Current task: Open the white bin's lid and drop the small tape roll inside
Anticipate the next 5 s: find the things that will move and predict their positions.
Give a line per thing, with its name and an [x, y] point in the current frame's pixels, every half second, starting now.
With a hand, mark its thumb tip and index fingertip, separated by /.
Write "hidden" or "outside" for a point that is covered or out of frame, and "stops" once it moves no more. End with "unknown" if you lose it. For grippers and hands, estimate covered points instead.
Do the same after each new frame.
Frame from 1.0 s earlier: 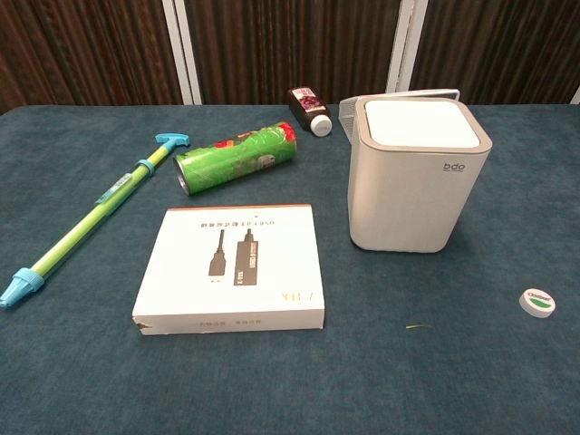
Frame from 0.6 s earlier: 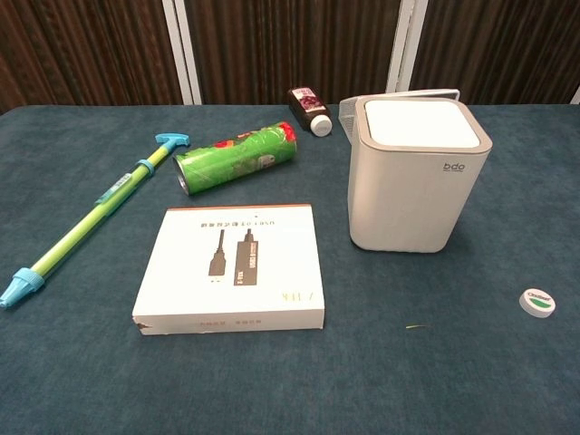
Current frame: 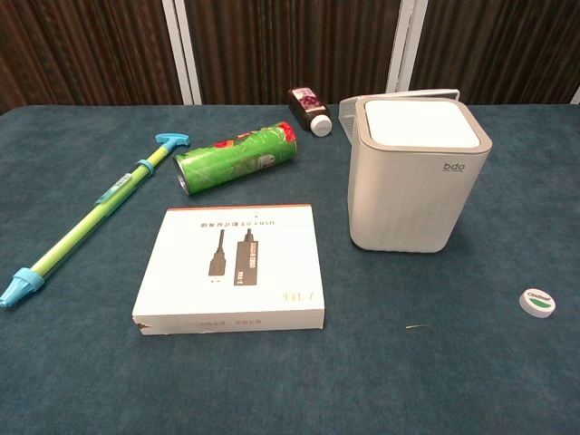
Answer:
white bin lid: [420, 123] [420, 123] [420, 123] [422, 121] [420, 78] stops
right robot hand: outside [514, 170]/[550, 170] [492, 183]/[527, 183] [494, 180]/[529, 180] [532, 109]/[553, 105] outside outside [578, 295]/[578, 247] [578, 313]/[553, 266] [563, 320]/[534, 279] [550, 322]/[527, 287]

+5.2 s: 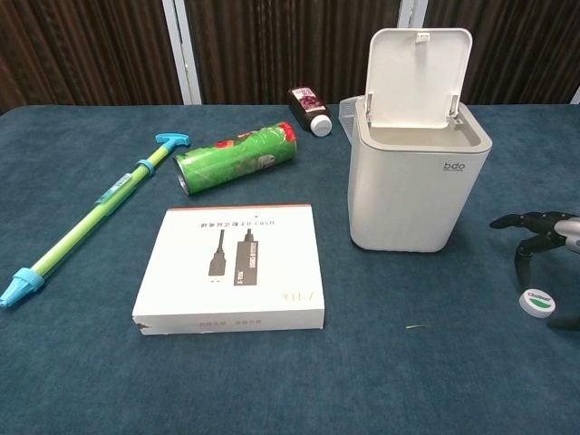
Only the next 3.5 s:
small white round cap with green label: [537, 303] [538, 303] [549, 285] [570, 213] [561, 116] [484, 105] [455, 108] hidden
right robot hand: [548, 324]/[526, 289] [544, 321]/[525, 290] [554, 302]/[537, 272] [574, 231]/[562, 195] [561, 134]/[557, 95] [489, 124]/[478, 87] [484, 134]/[459, 76] [512, 146]/[474, 60]

